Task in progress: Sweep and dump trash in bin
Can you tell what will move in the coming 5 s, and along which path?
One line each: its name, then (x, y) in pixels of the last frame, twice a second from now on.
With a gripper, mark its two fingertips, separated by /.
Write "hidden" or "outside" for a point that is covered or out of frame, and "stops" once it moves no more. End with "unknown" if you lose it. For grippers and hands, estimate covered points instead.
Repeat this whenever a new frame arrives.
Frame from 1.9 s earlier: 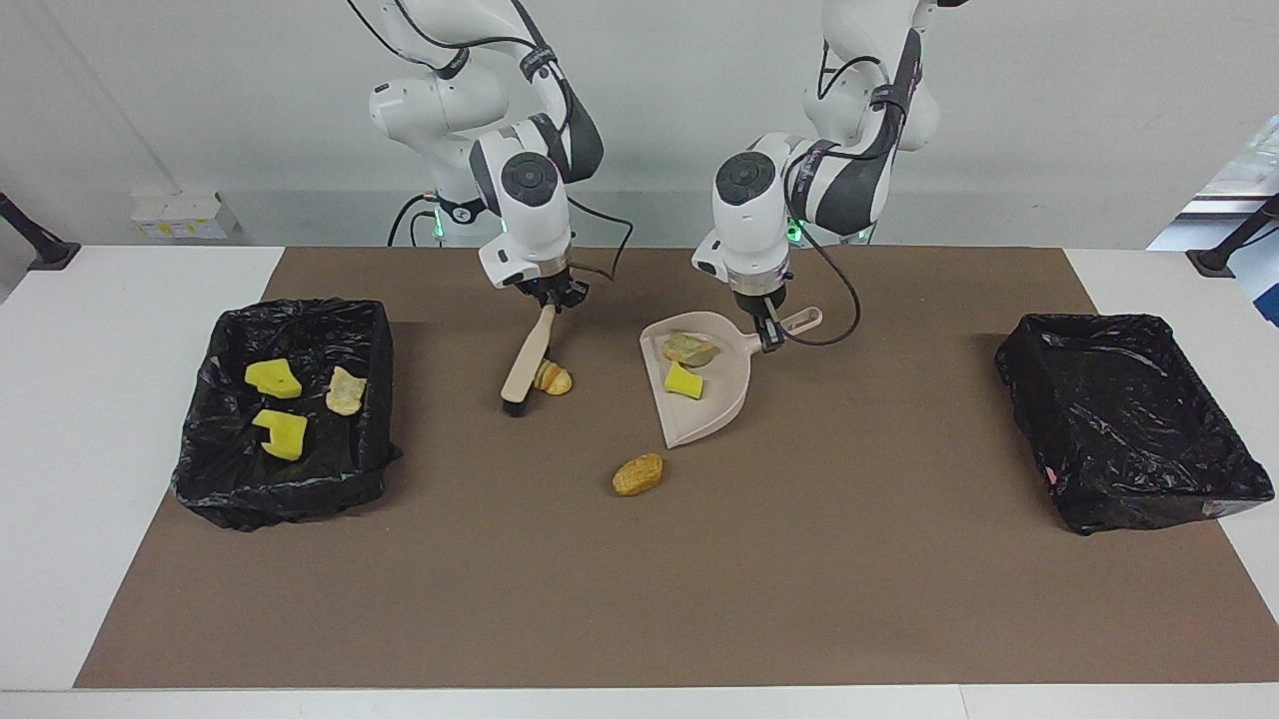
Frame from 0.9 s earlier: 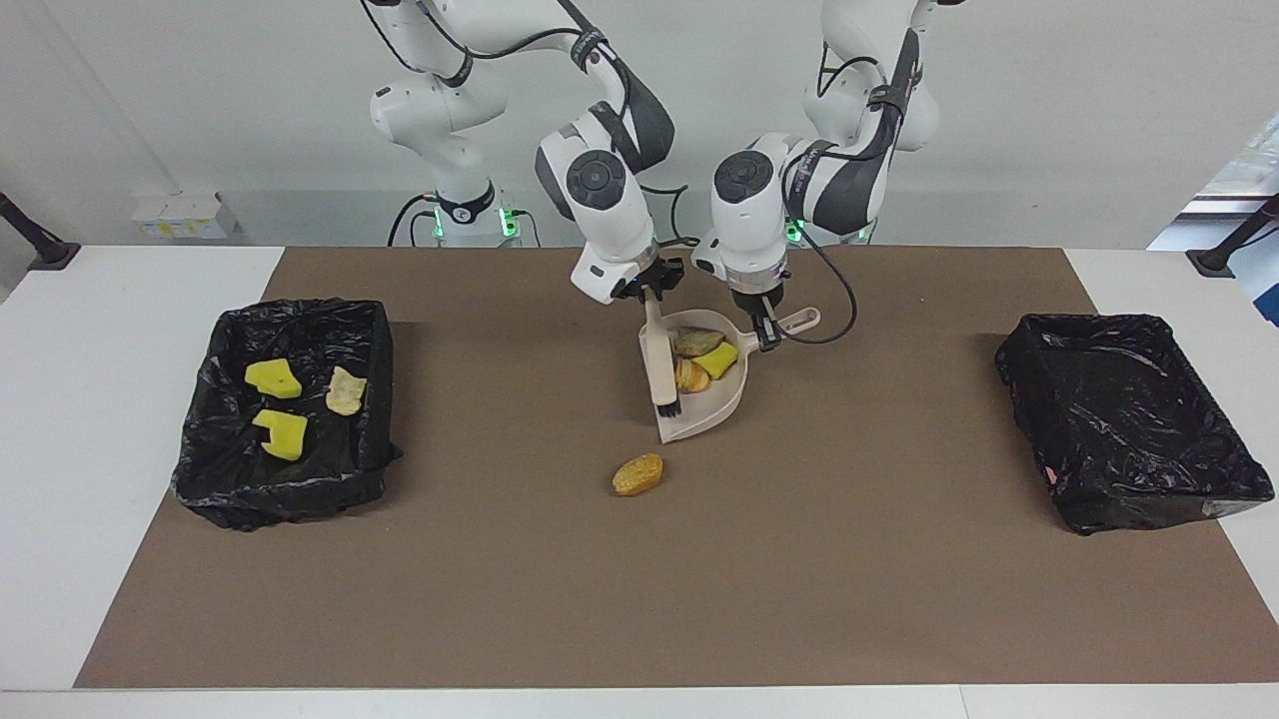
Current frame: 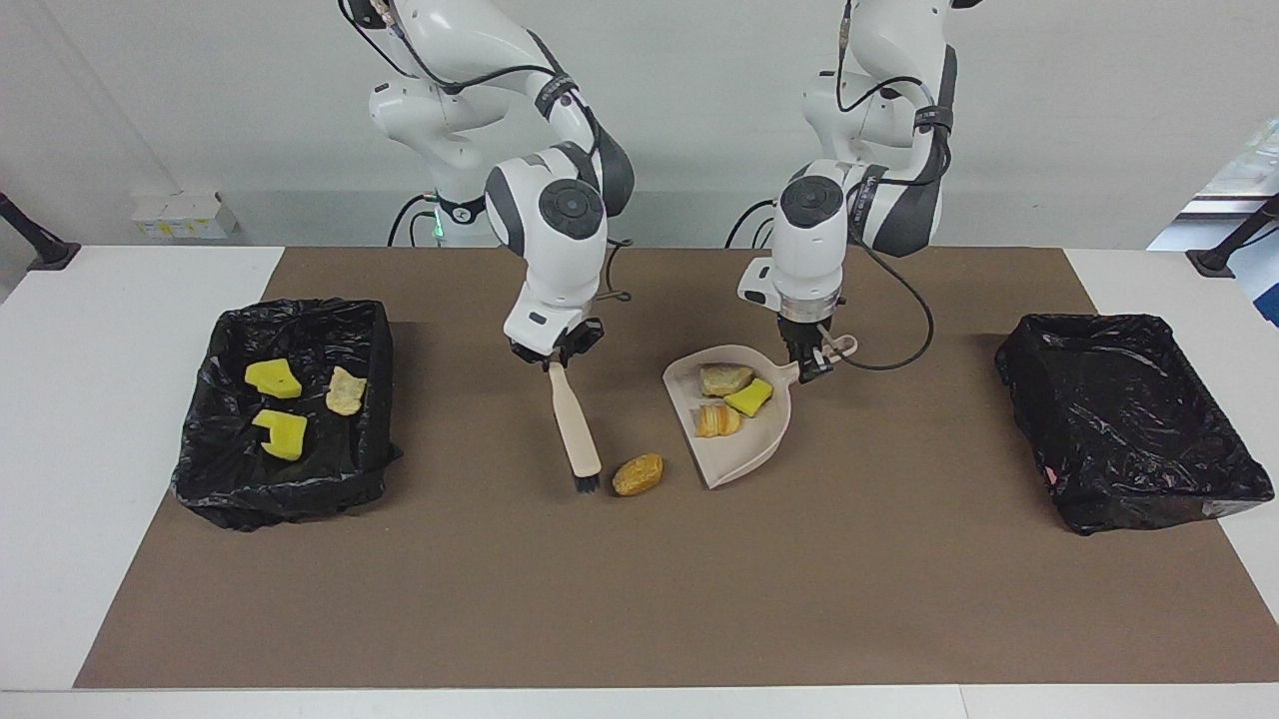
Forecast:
beige hand brush: (574, 425) (627, 435) (703, 398) (699, 376) (686, 366) (650, 364) (681, 306) (687, 290) (682, 282) stops
beige dustpan: (733, 409) (743, 417) (751, 417) (763, 415) (765, 415) (774, 415) (835, 413) (952, 395) (1076, 376) (1160, 363) (1200, 365)
yellow sponge piece: (749, 397) (759, 403) (769, 401) (779, 403) (781, 405) (794, 407) (855, 407) (975, 388) (1096, 362) (1180, 353) (1217, 357)
pale bread slice: (725, 379) (733, 387) (741, 383) (757, 382) (761, 382) (775, 382) (835, 382) (950, 363) (1064, 342) (1144, 331) (1175, 334)
striped croissant piece: (717, 421) (725, 427) (747, 415) (749, 415) (744, 415) (757, 415) (813, 415) (932, 397) (1056, 378) (1135, 368) (1165, 373)
golden oval bread roll: (637, 473) (671, 457) (725, 410) (725, 396) (722, 393) (733, 393) (789, 390) (903, 369) (1020, 352) (1089, 346) (1097, 363)
robot's left gripper: (796, 367)/(805, 381) (806, 374)/(816, 388) (813, 376)/(822, 390) (823, 378)/(831, 393) (825, 379)/(833, 393) (833, 381)/(841, 396) (907, 382)/(915, 398) (1026, 359)/(1038, 375) (1148, 326)/(1167, 340) (1257, 310)/(1277, 323) outside
robot's right gripper: (546, 367)/(561, 365) (595, 384)/(609, 379) (669, 351)/(682, 345) (683, 324)/(696, 322) (671, 313)/(685, 311) (639, 312)/(653, 313) (674, 259)/(687, 259) (671, 250)/(693, 249) (644, 247)/(694, 248) (556, 287)/(615, 283) (426, 319)/(494, 317)

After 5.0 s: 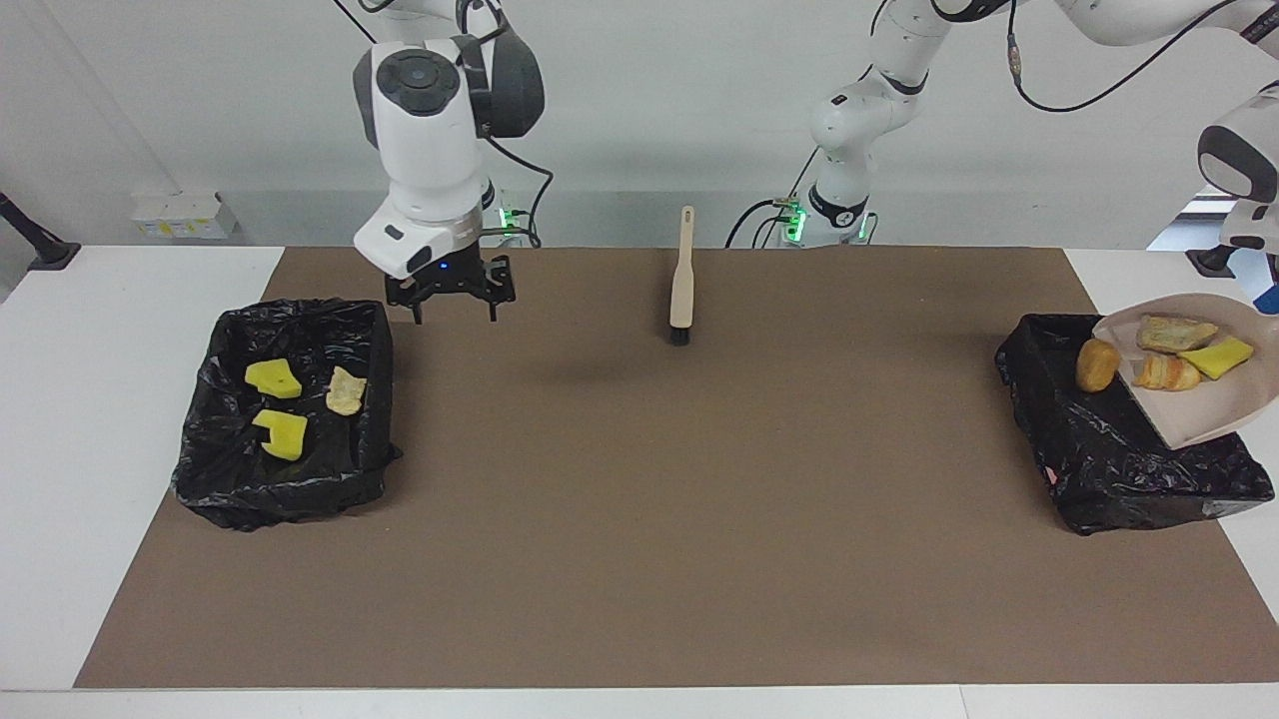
beige dustpan: (1201, 365) (1218, 358) (1243, 346) (1238, 344) (1128, 379) (957, 426) (814, 456) (733, 462) (705, 467) stops
yellow sponge piece: (1217, 357) (1205, 363) (1215, 362) (1184, 386) (1175, 393) stops
pale bread slice: (1175, 334) (1108, 341) (1059, 334) stops
striped croissant piece: (1165, 373) (1121, 389) (1089, 401) stops
golden oval bread roll: (1097, 364) (1059, 363) (1057, 362) (1057, 362) hidden (1057, 362) stops
robot's left gripper: outside outside outside outside (1237, 300)/(1256, 318) (992, 348)/(1013, 359) (810, 373)/(831, 376) (721, 385)/(741, 386) (687, 398)/(706, 398) (681, 391)/(726, 390) (794, 335)/(858, 335)
robot's right gripper: (424, 319)/(492, 317) (330, 309)/(402, 313) (274, 287)/(346, 291) (297, 280)/(367, 285) (297, 270)/(366, 276) stops

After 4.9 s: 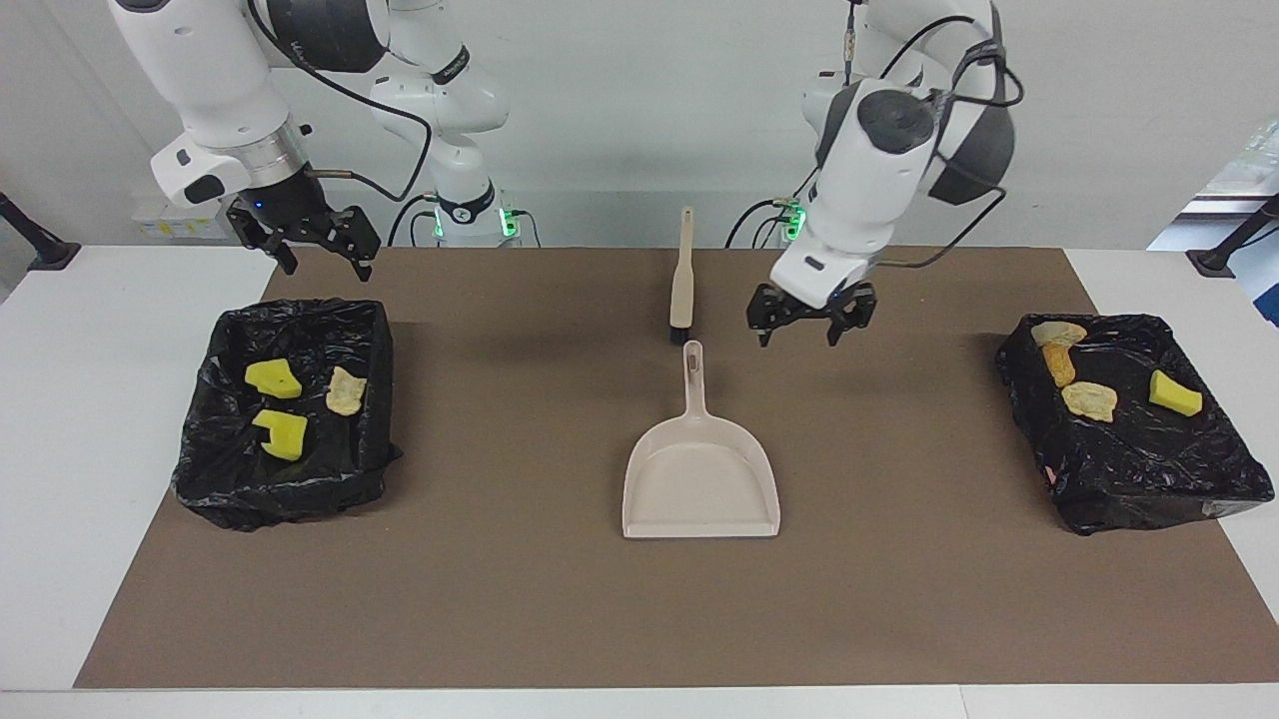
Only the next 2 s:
robot's left gripper: (767, 342)/(829, 341) (950, 279)/(1020, 287) (1014, 238)/(1089, 246) (1006, 233)/(1079, 241) (1005, 232)/(1077, 240)

